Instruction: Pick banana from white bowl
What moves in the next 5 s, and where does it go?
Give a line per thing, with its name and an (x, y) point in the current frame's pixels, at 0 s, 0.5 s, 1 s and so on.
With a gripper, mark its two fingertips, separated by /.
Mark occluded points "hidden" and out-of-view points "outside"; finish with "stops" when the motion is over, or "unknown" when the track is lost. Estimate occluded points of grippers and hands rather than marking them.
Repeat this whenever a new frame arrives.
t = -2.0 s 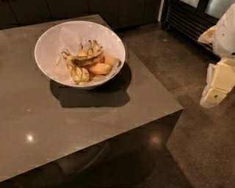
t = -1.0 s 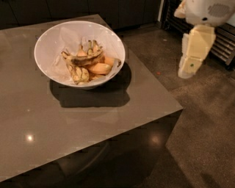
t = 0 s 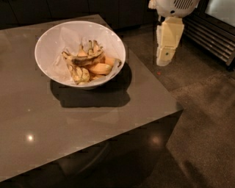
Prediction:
robot gripper: (162, 64)/(160, 54) (148, 65)/(145, 55) (142, 64)/(139, 55) (132, 58)/(129, 48) (121, 53)/(117, 44) (118, 53)/(114, 45) (116, 54)/(111, 46) (113, 55)/(109, 46) (109, 55)/(105, 46) (104, 57)/(100, 47) (99, 61)/(95, 49)

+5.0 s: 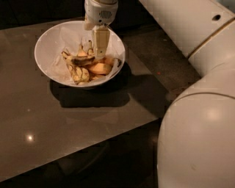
brown-spotted banana: (86, 59) (86, 59) (86, 59) (86, 59) (86, 59) (86, 59) (86, 59) (85, 59) (85, 57) (86, 55) (86, 49)
robot gripper: (99, 61)/(95, 49) (96, 63)/(93, 50) (93, 64)/(91, 51) (91, 64)/(89, 52) (89, 64)/(87, 53) (89, 66)/(87, 53) (89, 68)/(87, 54) (88, 65)/(86, 55) (88, 64)/(86, 55) (89, 62)/(87, 53) (90, 58)/(87, 48)

